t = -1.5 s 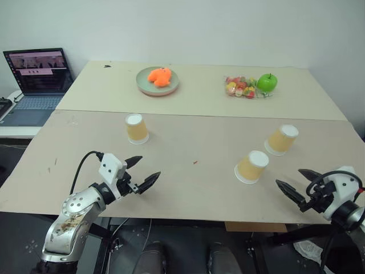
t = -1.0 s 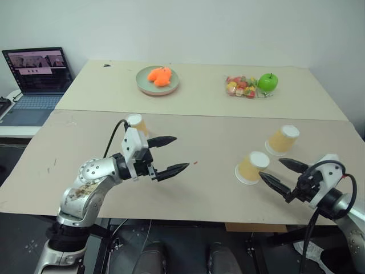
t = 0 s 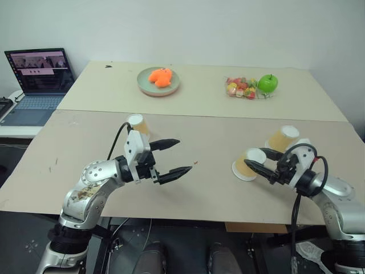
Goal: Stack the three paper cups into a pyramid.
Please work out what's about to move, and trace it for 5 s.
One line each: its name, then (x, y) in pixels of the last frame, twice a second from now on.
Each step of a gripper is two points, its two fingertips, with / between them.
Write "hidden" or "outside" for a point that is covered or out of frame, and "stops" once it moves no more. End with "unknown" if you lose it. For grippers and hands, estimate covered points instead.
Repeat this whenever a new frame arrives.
yellow paper cup: (249, 164) (217, 157) (186, 150) stops
yellow paper cup: (281, 140) (281, 139) (280, 137) (280, 137) (280, 137) (280, 137) (280, 137) (280, 137) (260, 145) (226, 157) (215, 157)
left gripper: (180, 141)/(192, 167) (165, 146)/(178, 170) (149, 152)/(164, 174) (159, 148)/(173, 170) (185, 158)/(191, 187) (193, 152)/(197, 182) (189, 151)/(195, 179) (185, 148)/(193, 175) (174, 146)/(184, 172) (161, 146)/(174, 169) (160, 144)/(174, 168)
right gripper: (258, 148)/(244, 160) (224, 140)/(213, 154) (189, 132)/(182, 147) (198, 129)/(192, 141) (290, 112)/(270, 120) (310, 134)/(286, 139) (303, 131)/(282, 133) (294, 127)/(274, 130) (269, 131)/(254, 139) (232, 140)/(222, 155) (220, 139)/(211, 156)

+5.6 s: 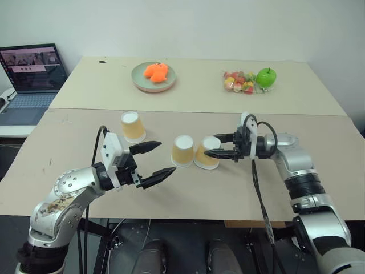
yellow paper cup: (135, 127) (135, 127) (135, 127) (135, 127) (135, 127) (136, 127) (140, 121) (162, 101) (200, 107) (198, 122) (199, 125)
left gripper: (162, 143)/(176, 167) (149, 135)/(166, 153) (130, 130)/(149, 141) (119, 124)/(140, 132) (119, 120)/(140, 127) (124, 112)/(145, 119) (130, 108)/(147, 114) (151, 86)/(170, 95) (190, 85)/(206, 104) (193, 102)/(205, 120) (194, 105)/(206, 123)
right gripper: (212, 136)/(204, 152) (219, 127)/(212, 143) (228, 118)/(221, 135) (227, 121)/(218, 139) (230, 118)/(219, 137) (235, 115)/(223, 134) (238, 114)/(225, 133) (241, 112)/(228, 131) (253, 117)/(239, 137) (261, 137)/(249, 157) (261, 134)/(248, 153)

